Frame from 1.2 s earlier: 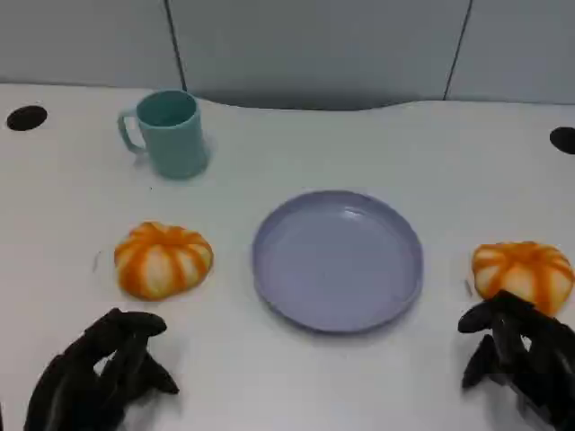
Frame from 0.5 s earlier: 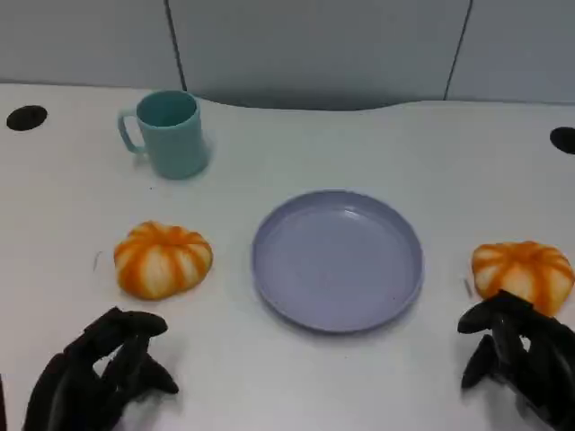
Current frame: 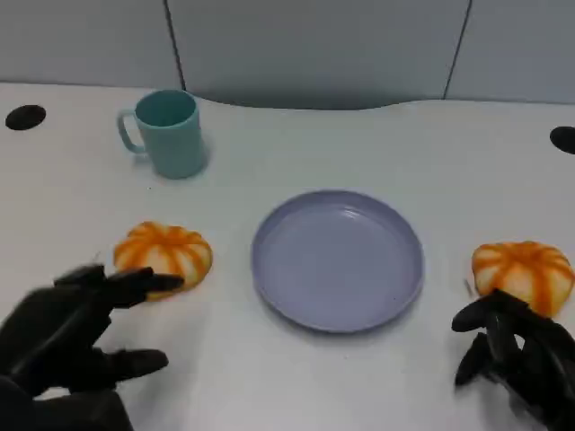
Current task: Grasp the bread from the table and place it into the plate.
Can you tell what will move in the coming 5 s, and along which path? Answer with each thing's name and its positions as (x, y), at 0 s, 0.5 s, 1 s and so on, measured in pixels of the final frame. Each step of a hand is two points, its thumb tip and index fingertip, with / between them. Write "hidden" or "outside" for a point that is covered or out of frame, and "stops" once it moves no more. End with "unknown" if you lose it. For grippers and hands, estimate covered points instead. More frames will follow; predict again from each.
orange striped bread roll: (164, 260) (164, 260) (164, 260) (165, 259) (167, 258) (170, 258) (227, 252) (284, 246) (341, 241) (332, 270) (329, 282)
left robot hand: (165, 360)/(181, 281) (153, 320)/(185, 217) (154, 290)/(181, 212) (162, 286)/(182, 241) (164, 286)/(181, 243) (165, 286)/(181, 245) (215, 279)/(237, 239) (265, 271)/(294, 232) (314, 263)/(351, 225) (320, 253)/(374, 185) (282, 239)/(317, 140)
right robot hand: (457, 383)/(454, 326) (450, 379)/(448, 322) (448, 383)/(445, 326) (448, 391)/(444, 332) (447, 393)/(443, 335) (447, 396)/(443, 338) (444, 395)/(441, 336) (441, 394)/(439, 335) (438, 392)/(437, 334) stops

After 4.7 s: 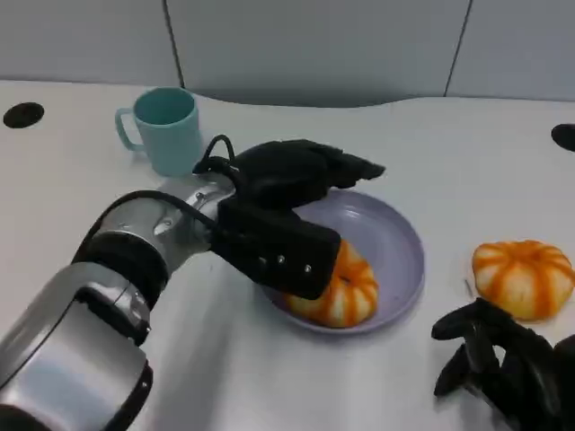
orange striped bread roll: (329, 282) (329, 282) (329, 282) (329, 282) (329, 282) (329, 282) (327, 274) (199, 245) (162, 261) stops
left robot hand: (322, 250)/(384, 169) (255, 233)/(272, 120) (212, 304)/(205, 224) (187, 354)/(165, 292) (189, 368)/(165, 307) (184, 377)/(151, 322) (179, 372)/(140, 320) (180, 371)/(140, 319) (181, 374)/(142, 321) (176, 379)/(137, 326) (178, 376)/(139, 326)
right robot hand: (436, 393)/(433, 334) (438, 394)/(435, 335) (443, 395)/(440, 335) (447, 395)/(443, 336) (448, 395)/(444, 337) (455, 392)/(452, 333) (460, 386)/(456, 326) (460, 383)/(457, 323) (459, 383)/(456, 324) (460, 389)/(456, 331) (463, 390)/(459, 331)
human hand: outside outside outside outside outside (378, 289)/(322, 225) (354, 292)/(302, 229) (224, 265)/(145, 230) (193, 233)/(124, 194) outside outside

